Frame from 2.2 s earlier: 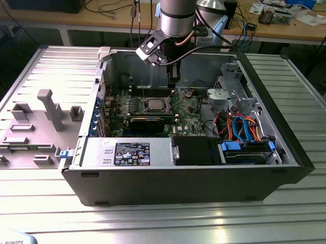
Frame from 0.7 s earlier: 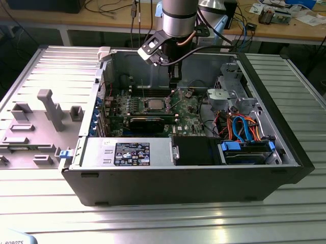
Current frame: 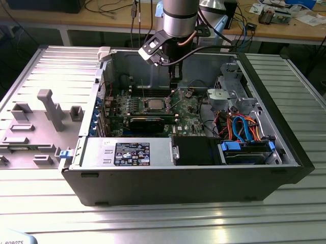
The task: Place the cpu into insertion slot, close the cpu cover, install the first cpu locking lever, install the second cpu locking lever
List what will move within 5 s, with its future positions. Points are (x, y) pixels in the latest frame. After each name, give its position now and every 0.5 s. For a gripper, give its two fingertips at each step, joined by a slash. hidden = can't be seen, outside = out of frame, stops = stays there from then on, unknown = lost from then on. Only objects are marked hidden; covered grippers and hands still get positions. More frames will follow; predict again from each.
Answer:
gripper: (173, 87)/(173, 87) (173, 87)/(173, 87) (174, 87)/(174, 87) (174, 87)/(174, 87) (177, 87)/(177, 87) (178, 87)/(178, 87) (178, 87)/(178, 87) (178, 87)/(178, 87) (180, 87)/(180, 87) stops

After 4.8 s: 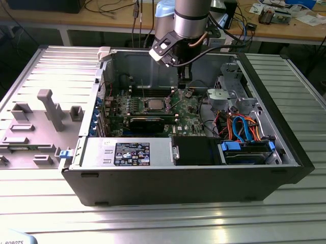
gripper: (181, 87)/(181, 87) (182, 88)/(182, 88) (182, 88)/(182, 88) (182, 88)/(182, 88) (182, 88)/(182, 88) (183, 88)/(183, 88) (185, 89)/(185, 89) (187, 91)/(187, 91) (188, 93)/(188, 93) (188, 96)/(188, 95) (188, 96)/(188, 96)

